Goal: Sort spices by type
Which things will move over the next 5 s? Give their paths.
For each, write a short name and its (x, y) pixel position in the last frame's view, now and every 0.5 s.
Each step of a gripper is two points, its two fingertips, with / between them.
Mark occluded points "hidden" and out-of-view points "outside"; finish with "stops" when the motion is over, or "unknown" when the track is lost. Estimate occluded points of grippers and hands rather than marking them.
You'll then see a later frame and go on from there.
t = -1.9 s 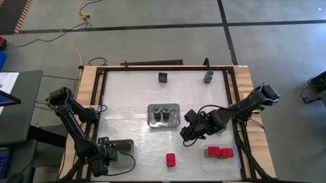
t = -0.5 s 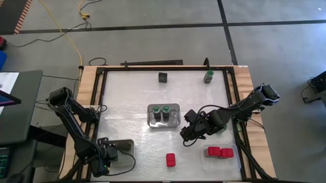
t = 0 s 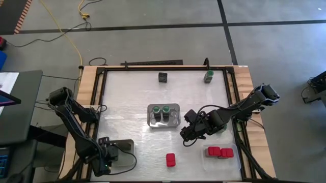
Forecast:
robot's left gripper: (111, 154)/(111, 163) (115, 154)/(115, 163) (122, 155)/(121, 164) (133, 151)/(132, 160) (136, 132)/(135, 142) (140, 122)/(140, 131) (124, 113)/(124, 121) (118, 111)/(117, 119) stops
robot's right gripper: (182, 130)/(190, 122) (182, 130)/(190, 122) (182, 130)/(190, 122) (182, 130)/(189, 122) (184, 132)/(191, 123) (187, 137)/(194, 128) (181, 138)/(190, 134) (163, 144)/(174, 141) (166, 160)/(178, 159) (167, 163)/(179, 161) (165, 165)/(177, 161)

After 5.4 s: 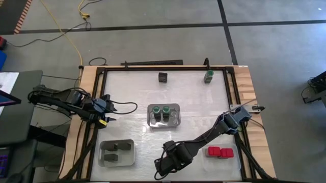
robot's right gripper: (164, 165)/(177, 161) (163, 165)/(178, 160) (162, 164)/(176, 160) (165, 162)/(174, 159) (165, 161)/(173, 158) (171, 156)/(178, 151) (199, 171)/(202, 161) (222, 173)/(224, 162) (226, 169)/(226, 158) (221, 170)/(220, 160) (218, 171)/(217, 161)

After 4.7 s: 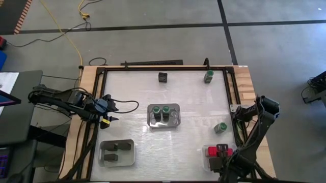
robot's right gripper: (220, 170)/(218, 160) (218, 172)/(216, 162) (217, 170)/(216, 160) (217, 170)/(215, 161) (217, 170)/(215, 160) (217, 170)/(215, 160) (217, 172)/(216, 159) (219, 172)/(216, 157) (221, 172)/(219, 157) (214, 147)/(218, 134) (196, 130)/(203, 119)

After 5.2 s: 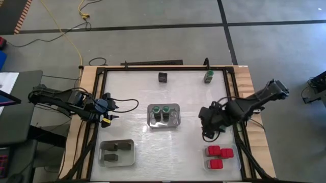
robot's right gripper: (202, 128)/(206, 116) (216, 129)/(216, 117) (223, 129)/(220, 118) (223, 131)/(220, 120) (224, 130)/(222, 123) (215, 126)/(216, 118) (191, 115)/(192, 107) (174, 119)/(175, 112) (171, 122)/(171, 115) (164, 122)/(164, 114) (159, 124)/(160, 116)

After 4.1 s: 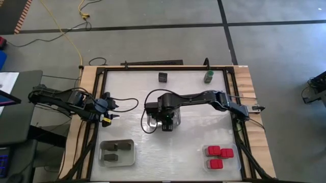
robot's right gripper: (168, 123)/(169, 115) (163, 122)/(164, 115) (159, 124)/(160, 116) (157, 124)/(158, 116) stops

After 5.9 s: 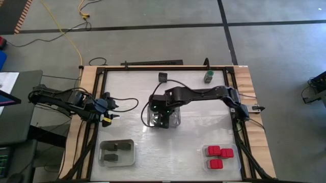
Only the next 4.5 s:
black spice jar: (162, 77) (162, 77) (162, 77) (162, 77) (162, 77) (162, 77) (162, 77) (162, 78) (158, 77) (149, 82)
robot's left gripper: (119, 107)/(119, 115) (120, 108)/(121, 115) (129, 105)/(131, 113) (148, 86)/(150, 95) (162, 74)/(162, 82) (164, 72)/(163, 78) (164, 71)/(164, 78) (164, 74)/(163, 79) (161, 75)/(161, 78) (153, 73)/(153, 76)
robot's right gripper: (160, 121)/(162, 112) (164, 126)/(168, 118) (182, 133)/(189, 125) (198, 129)/(205, 122) (192, 120)/(198, 116) (190, 114)/(197, 110) (190, 112)/(197, 109) stops

